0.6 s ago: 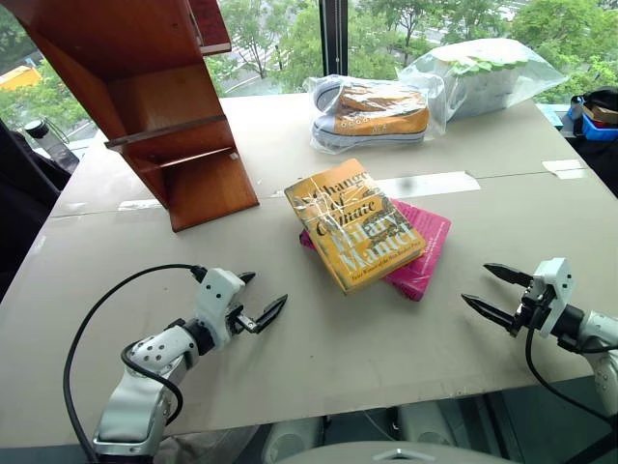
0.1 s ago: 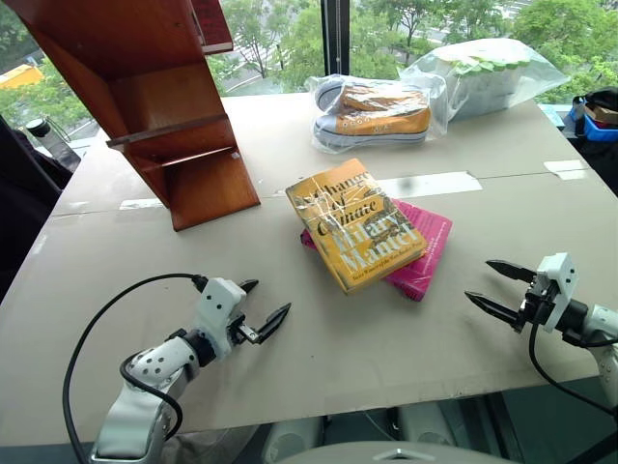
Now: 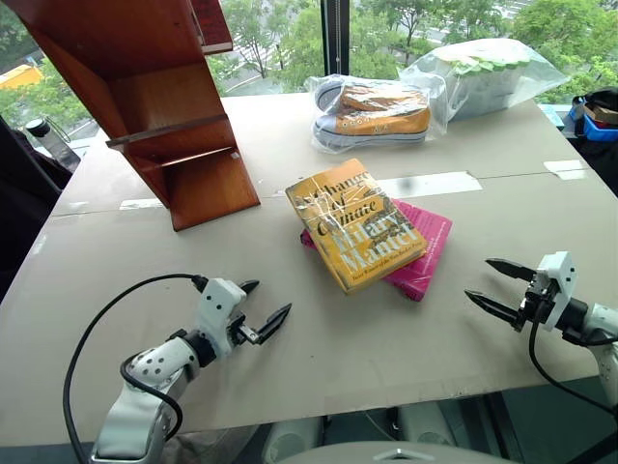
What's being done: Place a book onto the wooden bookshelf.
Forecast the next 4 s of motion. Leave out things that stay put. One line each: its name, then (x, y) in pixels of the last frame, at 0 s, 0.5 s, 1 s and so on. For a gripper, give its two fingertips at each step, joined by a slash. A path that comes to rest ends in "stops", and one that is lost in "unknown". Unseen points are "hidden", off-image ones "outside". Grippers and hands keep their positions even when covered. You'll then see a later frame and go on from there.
yellow hardcover book: (354, 223) (358, 223) (361, 223) (359, 206) (326, 113) (244, 58) (169, 85) (159, 95) (154, 99)
left gripper: (260, 281)/(293, 304) (296, 278)/(319, 283) (333, 275)/(345, 262) (352, 255)/(357, 244) (290, 162)/(298, 163) (166, 75)/(178, 94) (100, 88)/(110, 109) (82, 95)/(107, 122) (62, 93)/(108, 130)
right gripper: (463, 290)/(485, 260) (468, 297)/(487, 260) (473, 304)/(490, 260) (478, 303)/(494, 255) (475, 244)/(488, 201) (457, 172)/(461, 134) (434, 153)/(442, 119) (433, 157)/(449, 125) (437, 158)/(454, 126)

